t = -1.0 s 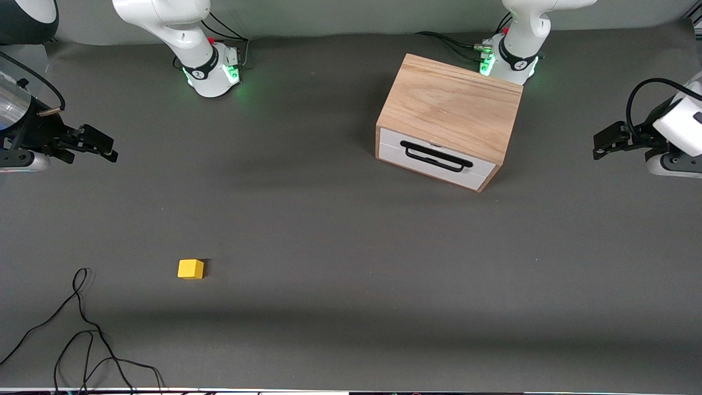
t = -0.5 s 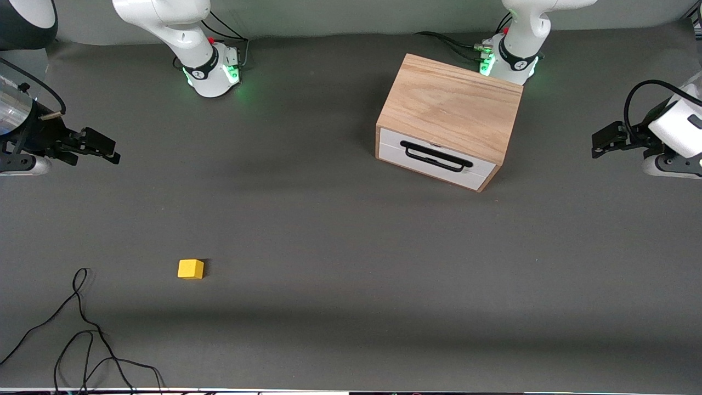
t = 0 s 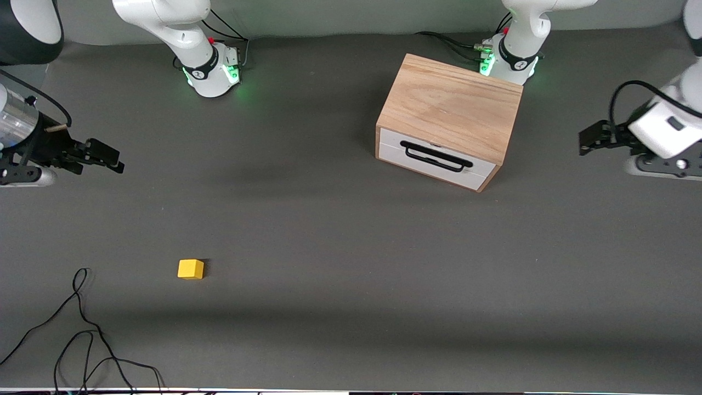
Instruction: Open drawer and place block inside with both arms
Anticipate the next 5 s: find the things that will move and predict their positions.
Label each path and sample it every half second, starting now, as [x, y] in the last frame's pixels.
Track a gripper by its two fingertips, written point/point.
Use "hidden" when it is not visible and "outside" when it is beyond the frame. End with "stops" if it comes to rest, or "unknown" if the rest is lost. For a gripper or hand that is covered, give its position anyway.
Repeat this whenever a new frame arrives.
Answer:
yellow block: [191, 269] [191, 269] [191, 269] [191, 269] [191, 269] [191, 269] [191, 269] [191, 269] [191, 269] [187, 269] [174, 269]
white-fronted wooden drawer: [444, 132] [444, 132] [444, 132] [444, 132] [444, 132] [444, 132] [444, 132] [444, 132] [443, 135] [440, 146] [438, 153]
robot's left gripper: [582, 151]/[629, 155] [500, 141]/[545, 134] [431, 145]/[462, 119] [426, 166]/[446, 134] [430, 192]/[447, 161] [423, 192]/[437, 163] [423, 188]/[436, 159] [423, 190]/[435, 161] [422, 195]/[434, 167] [417, 210]/[428, 181] [414, 217]/[425, 187]
robot's right gripper: [83, 171]/[121, 170] [98, 202]/[134, 202] [113, 223]/[147, 223] [121, 237]/[155, 238] [140, 253]/[171, 254] [161, 268]/[191, 268] [176, 273]/[204, 273] [178, 274]/[202, 274] [183, 275]/[199, 274] [182, 277]/[198, 277] [167, 276]/[185, 276]

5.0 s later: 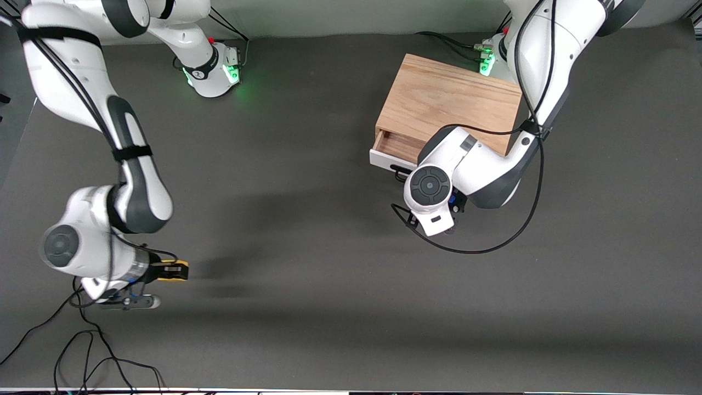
yellow block: [174, 270] [157, 248] [175, 206] [236, 173] [324, 146] hidden hidden hidden hidden [408, 167] [408, 167]
white-fronted wooden drawer: [438, 153] [434, 160] [431, 170] [429, 175] stops
robot's left gripper: [414, 216]/[425, 187] [410, 226]/[421, 196] [407, 238]/[418, 209] [405, 252]/[415, 221] [464, 280]/[471, 243] [568, 255]/[585, 221] [633, 204]/[668, 186] [623, 163]/[669, 155] [617, 162]/[667, 163] [614, 162]/[664, 164] [600, 161]/[650, 164]
robot's right gripper: [168, 277]/[186, 276] [148, 256]/[170, 255] [168, 215]/[192, 216] [225, 180]/[249, 185] [309, 148]/[332, 154] [377, 155]/[398, 160] [391, 164]/[409, 169] [392, 166]/[409, 172] [396, 169]/[413, 175] [395, 170]/[417, 178] [390, 166]/[420, 177]

